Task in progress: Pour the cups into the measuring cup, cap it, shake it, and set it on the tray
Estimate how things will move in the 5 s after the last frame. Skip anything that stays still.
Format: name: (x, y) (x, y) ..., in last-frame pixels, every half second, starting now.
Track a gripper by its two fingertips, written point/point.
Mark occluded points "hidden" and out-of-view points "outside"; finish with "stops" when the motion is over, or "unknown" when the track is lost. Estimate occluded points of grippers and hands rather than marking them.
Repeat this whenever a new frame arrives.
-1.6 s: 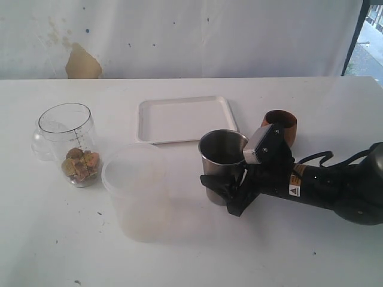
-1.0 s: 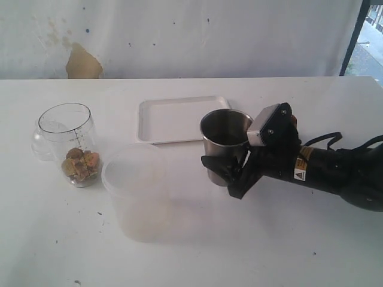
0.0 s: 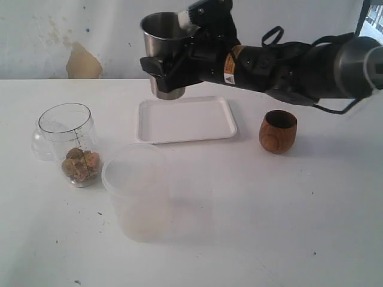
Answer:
stainless steel cup: (168, 55) (133, 58) (99, 61) (93, 69) (86, 72) (87, 68) (89, 70) (89, 72) (88, 74) stops
robot's right gripper: (140, 63)/(169, 45) (90, 68)/(120, 50) (79, 67)/(109, 48) (77, 81)/(101, 53) (73, 93)/(89, 59) (77, 89)/(89, 52) (83, 92)/(90, 54) (86, 95)/(88, 56) (86, 96)/(84, 56) (83, 98)/(79, 58) (86, 97)/(80, 57)

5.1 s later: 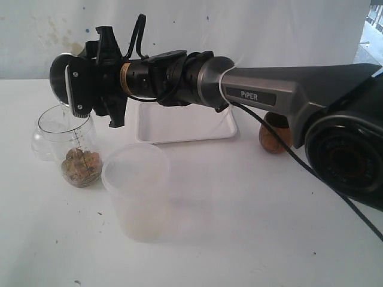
stainless steel cup: (87, 75) (86, 64) (84, 53) (83, 45) (83, 45) (82, 47) (87, 45) (113, 39) (150, 33) (223, 25) (275, 47)
robot's right gripper: (87, 97)/(81, 57) (87, 89)/(80, 48) (83, 73)/(77, 30) (84, 67)/(77, 23) (84, 67)/(76, 23) (86, 68)/(75, 25) (80, 68)/(83, 25) (75, 56)/(104, 29) (125, 39)/(157, 19) (197, 29)/(229, 10) (250, 51)/(284, 38)

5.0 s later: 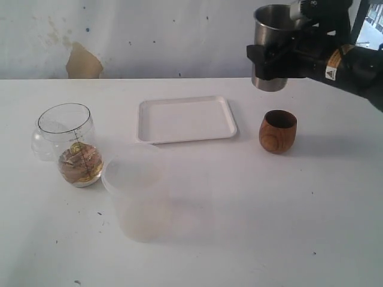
stainless steel cup: (275, 47) (313, 86) (322, 111) (311, 123) (301, 123) (291, 124) (293, 124) (296, 123) (290, 124) stops
brown wooden cup: (278, 132) (278, 132) (275, 132) (269, 133) (259, 133) (249, 133) stops
robot's right gripper: (250, 51)/(284, 38) (314, 72)/(349, 66) (299, 118)/(327, 110) (288, 123)/(315, 115) (270, 128)/(296, 115) (271, 129)/(297, 116) (271, 140)/(303, 124) (273, 144)/(304, 124) (273, 148)/(303, 128) (280, 139)/(314, 119) (288, 121)/(328, 104)

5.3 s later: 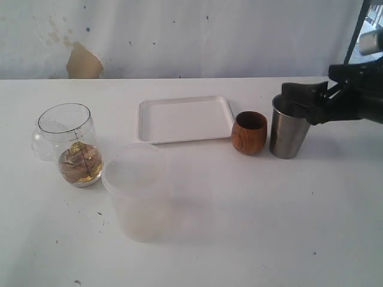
robot's right gripper: (280, 87)/(322, 68) (257, 71)/(288, 33) (353, 11)/(353, 11) outside outside outside outside outside outside outside outside

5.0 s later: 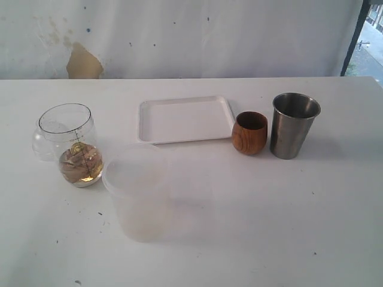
robot's left gripper: outside outside outside outside outside (2, 125)/(43, 119) (22, 120)/(60, 113) (33, 127)/(57, 122) (31, 126)/(60, 121) (35, 129)/(61, 124) (44, 131)/(53, 129)

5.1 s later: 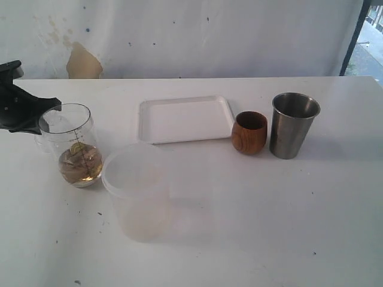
clear domed lid: (53, 133) (53, 133) (53, 133) (53, 133) (53, 133) (53, 133) (53, 133) (48, 133) (27, 121) (15, 85) (34, 88)
robot's left gripper: (45, 131)/(46, 131) (27, 112)/(52, 106) (31, 113)/(57, 113) (40, 116)/(65, 116) (38, 117)/(61, 117) (39, 119)/(62, 119) (39, 118)/(62, 118) (40, 120)/(59, 120) (9, 96)/(32, 97) outside/(13, 60) (41, 69)/(65, 73)

